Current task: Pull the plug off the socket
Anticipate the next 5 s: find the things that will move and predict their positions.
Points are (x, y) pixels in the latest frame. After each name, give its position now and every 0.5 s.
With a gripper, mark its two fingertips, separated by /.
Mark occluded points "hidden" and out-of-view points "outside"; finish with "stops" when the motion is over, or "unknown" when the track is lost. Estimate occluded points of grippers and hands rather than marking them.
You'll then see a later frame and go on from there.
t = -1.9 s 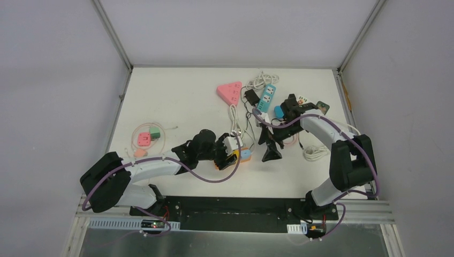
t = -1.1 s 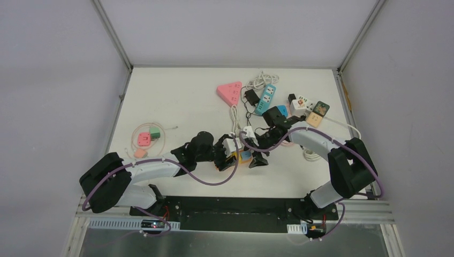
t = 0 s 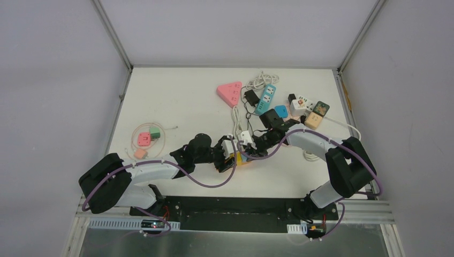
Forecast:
light blue plug: (245, 158) (246, 159) (247, 161) (247, 161) (247, 160) (247, 161) (247, 161) (248, 160) (249, 161) (249, 165) (255, 160)
robot's right gripper: (246, 160)/(244, 155) (247, 161)/(245, 156) (248, 165)/(246, 160) (248, 164)/(246, 160) (249, 164)/(247, 159) (249, 164)/(247, 159) (249, 165)/(247, 160) (249, 165)/(246, 160) (250, 165)/(248, 160) (250, 170)/(248, 165) (259, 162)/(256, 157)

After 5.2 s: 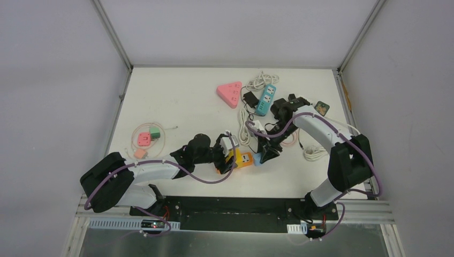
light blue plug: (258, 158) (258, 158) (258, 156) (254, 150) (254, 148) (254, 147) (249, 143) (229, 135) (201, 128) (173, 132) hidden
robot's left gripper: (235, 151)/(240, 163) (232, 143)/(240, 159) (232, 138)/(241, 153) (243, 144)/(248, 153) (251, 144)/(255, 153) (255, 149)/(256, 151) (251, 145)/(251, 147) (230, 135)/(231, 136) (204, 128)/(206, 128) (173, 132)/(175, 131) (157, 144)/(160, 139)
robot's right gripper: (260, 162)/(258, 157) (260, 161)/(257, 157) (259, 160)/(256, 155) (255, 153)/(253, 149) (254, 151)/(253, 147) (255, 150)/(253, 147) (259, 157)/(252, 145) (262, 155)/(257, 141) stops

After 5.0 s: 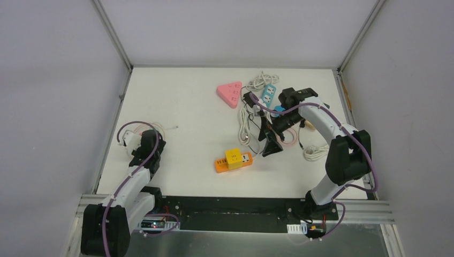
robot's left gripper: (156, 145)/(160, 138) (156, 146)/(165, 130) (183, 132)/(194, 124) (226, 139)/(235, 152) (227, 140)/(235, 156) (231, 141)/(238, 158) (233, 141)/(239, 158) (237, 149)/(242, 166) (238, 153)/(241, 164) stops

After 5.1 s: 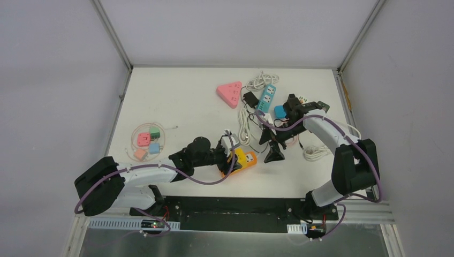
robot's right gripper: (264, 161)/(259, 144) (260, 161)/(257, 144) (259, 169)/(253, 151) (256, 170)/(250, 152) (254, 166)/(250, 156) (255, 166)/(252, 156) (256, 166)/(252, 156) stops

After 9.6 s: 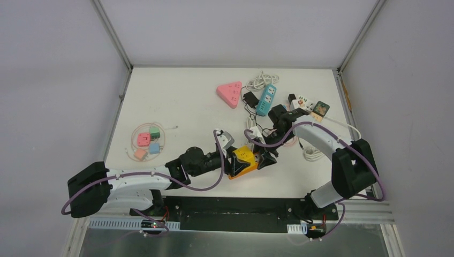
yellow cube plug adapter: (243, 156) (241, 156) (240, 155) (235, 152) (226, 146) (202, 133) (184, 135) (168, 141) (168, 141) (168, 140) (164, 138)
orange power strip: (245, 167) (243, 166) (242, 166) (243, 166) (245, 166) (245, 166) (246, 165) (246, 165) (246, 165) (246, 165) (249, 158)
robot's left gripper: (244, 150)/(250, 158) (240, 149)/(246, 156) (240, 149)/(245, 156) (238, 141)/(244, 150) (227, 142)/(235, 149) (200, 128)/(209, 129) (174, 126)/(182, 121) (164, 137)/(171, 130) (162, 140)/(170, 129) (161, 137)/(170, 122) (202, 128)/(211, 126)

